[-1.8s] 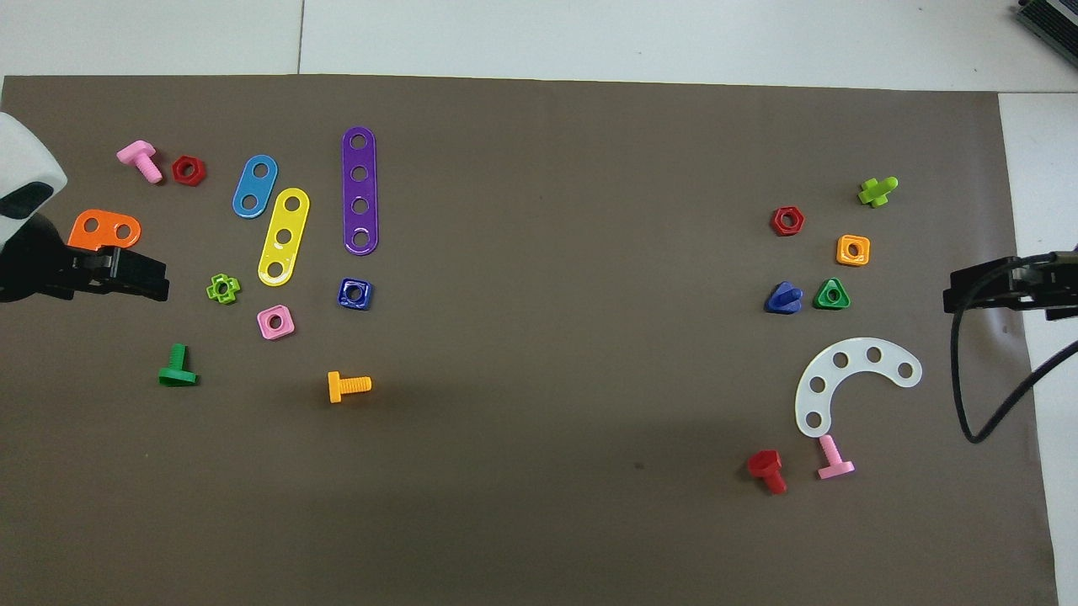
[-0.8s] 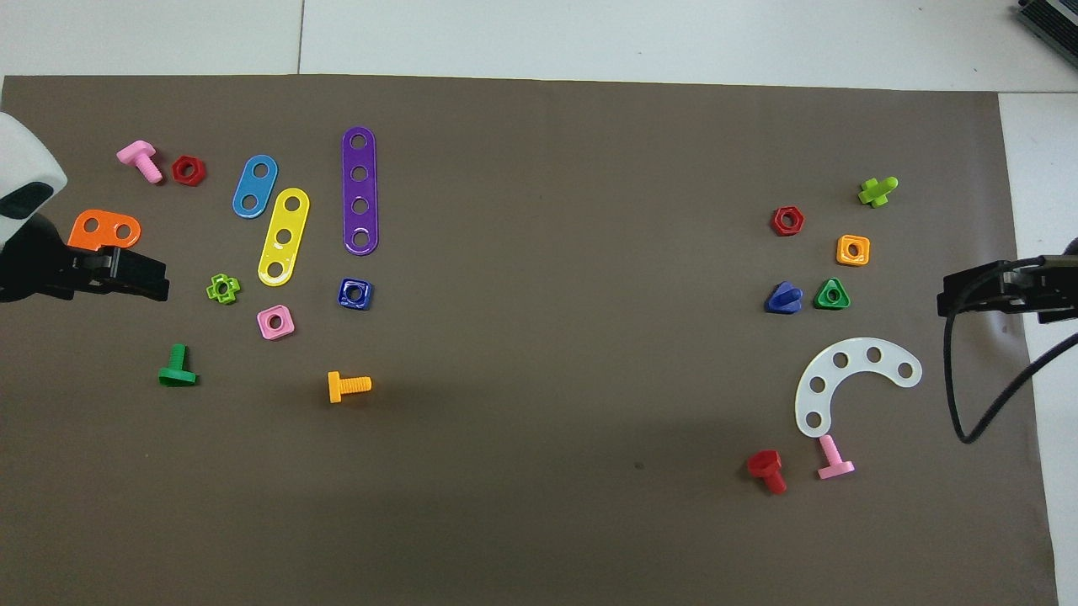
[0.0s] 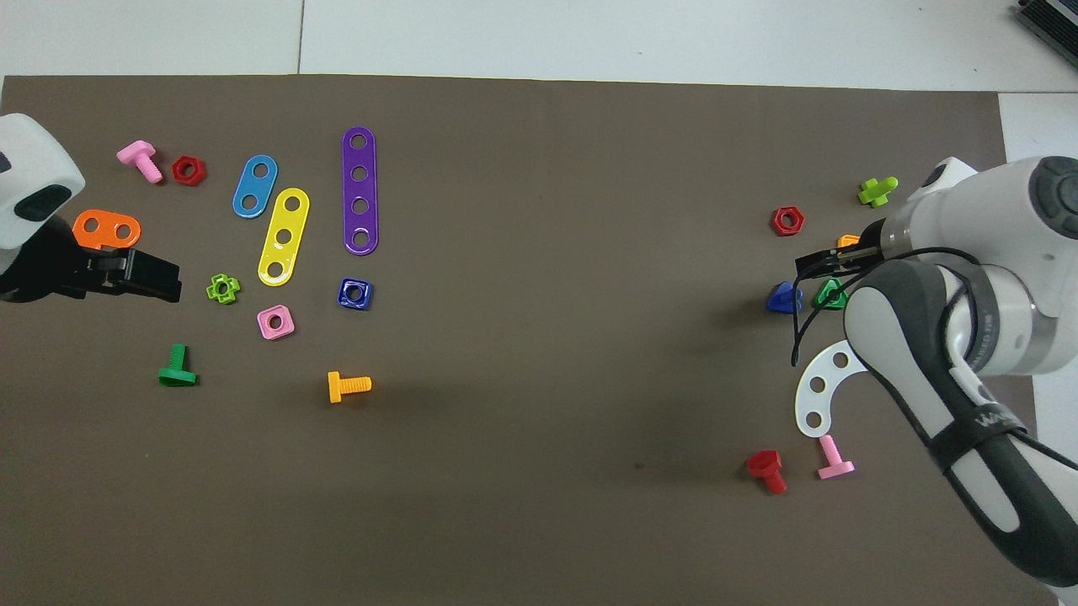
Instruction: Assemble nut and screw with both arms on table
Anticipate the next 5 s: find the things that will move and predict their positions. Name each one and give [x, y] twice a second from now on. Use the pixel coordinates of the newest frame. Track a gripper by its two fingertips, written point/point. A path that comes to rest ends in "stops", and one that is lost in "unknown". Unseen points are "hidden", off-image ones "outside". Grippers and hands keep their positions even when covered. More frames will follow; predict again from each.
blue triangular-head screw: [783, 298] [783, 298] [783, 298] [783, 298] [783, 298] [783, 298] [777, 284] [702, 253] hidden hidden hidden
robot's left gripper: [170, 289]/[81, 286] [185, 288]/[99, 285] [223, 291]/[149, 289] [317, 280]/[255, 276] [367, 285]/[313, 280] [376, 286]/[328, 282] [375, 290]/[333, 285] [373, 293]/[336, 288] [369, 296]/[339, 291] [363, 288]/[336, 284] [359, 278]/[331, 274]
robot's right gripper: [856, 263]/[795, 274] [818, 278]/[769, 291] [804, 287]/[774, 295] [800, 290]/[776, 297] [796, 294]/[778, 299] [793, 295]/[781, 298] [794, 279]/[782, 282] [679, 249]/[665, 248] [586, 270]/[573, 268] [561, 276]/[549, 274] [563, 283]/[549, 281]

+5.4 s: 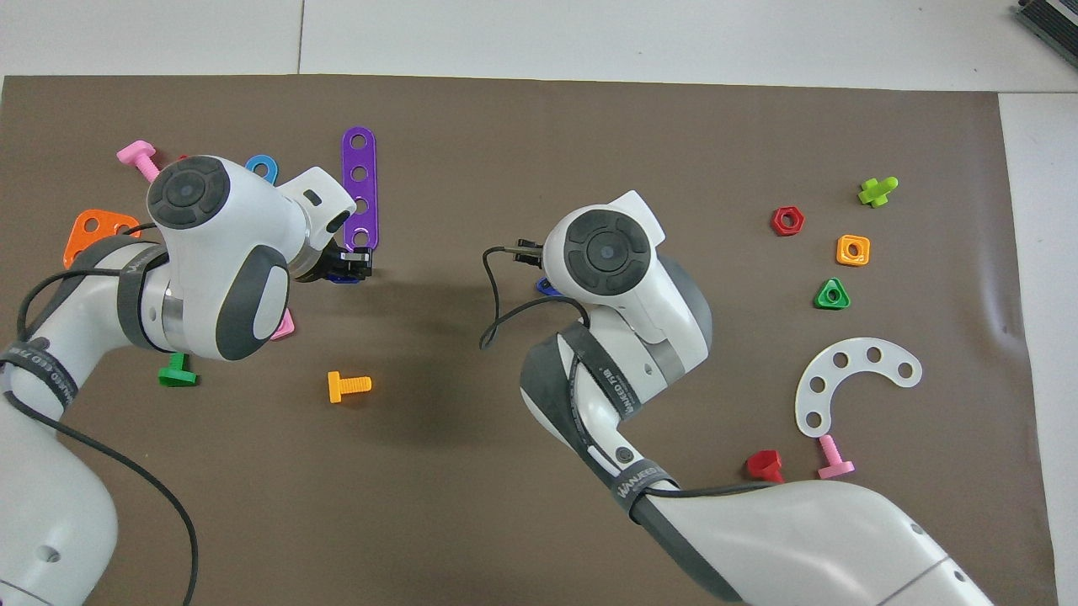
blue square nut: [344, 269] [408, 276] [481, 273] [524, 269] hidden [565, 280] hidden hidden hidden hidden hidden
robot's left gripper: [359, 268]/[330, 269] [424, 275]/[394, 280] [499, 270]/[468, 276] [552, 265]/[522, 271] [573, 274]/[543, 279] [577, 280]/[546, 284] stops
robot's right gripper: [593, 268]/[538, 257] [779, 214]/[706, 198] [940, 229]/[853, 214] [1028, 285]/[931, 271] [1032, 295]/[938, 281] [1032, 295]/[938, 285] stops

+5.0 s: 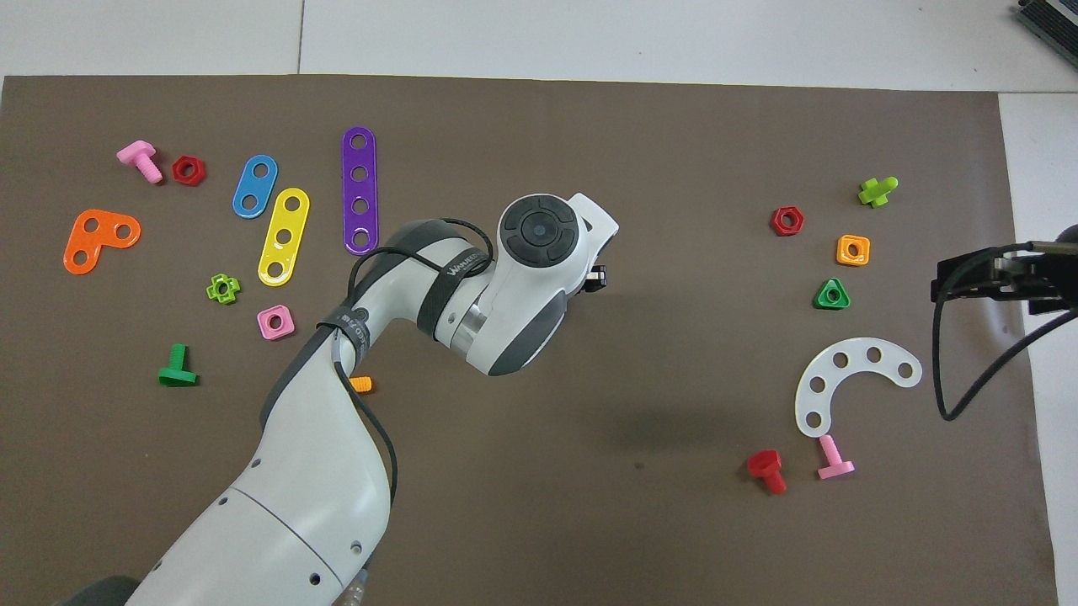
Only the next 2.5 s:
robot's left gripper: [572, 284]/[540, 286] [578, 280]/[522, 283] [474, 204]/[412, 218] [251, 205]/[176, 212] [198, 240]/[112, 244] [183, 247]/[91, 251]

